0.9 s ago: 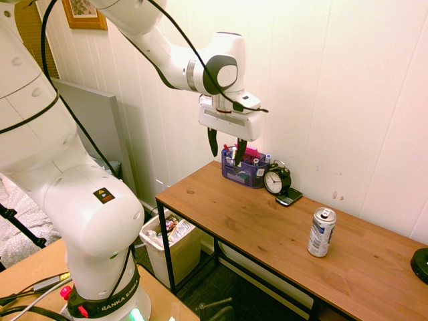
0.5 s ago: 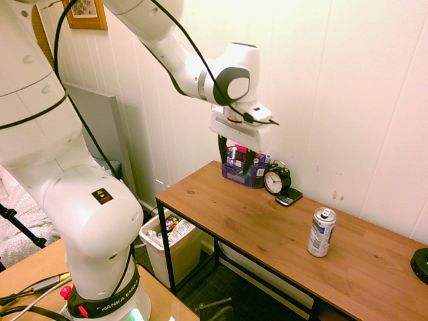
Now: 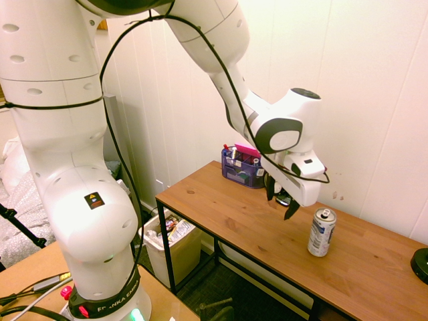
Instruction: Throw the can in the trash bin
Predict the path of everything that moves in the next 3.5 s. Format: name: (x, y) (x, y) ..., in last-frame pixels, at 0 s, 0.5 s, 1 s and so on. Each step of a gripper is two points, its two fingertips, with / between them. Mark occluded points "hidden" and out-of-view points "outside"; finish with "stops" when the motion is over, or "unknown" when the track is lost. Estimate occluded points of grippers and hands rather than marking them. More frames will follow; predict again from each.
silver drink can: (322, 232) (322, 232) (321, 231) (320, 229) (298, 202) (227, 146) (176, 138) (157, 139)
gripper: (286, 216)/(270, 198) (316, 233)/(303, 214) (328, 233)/(315, 215) (326, 228)/(317, 215) (308, 201)/(300, 191) (217, 127)/(207, 122) (166, 117)/(157, 115) (161, 126)/(153, 124)

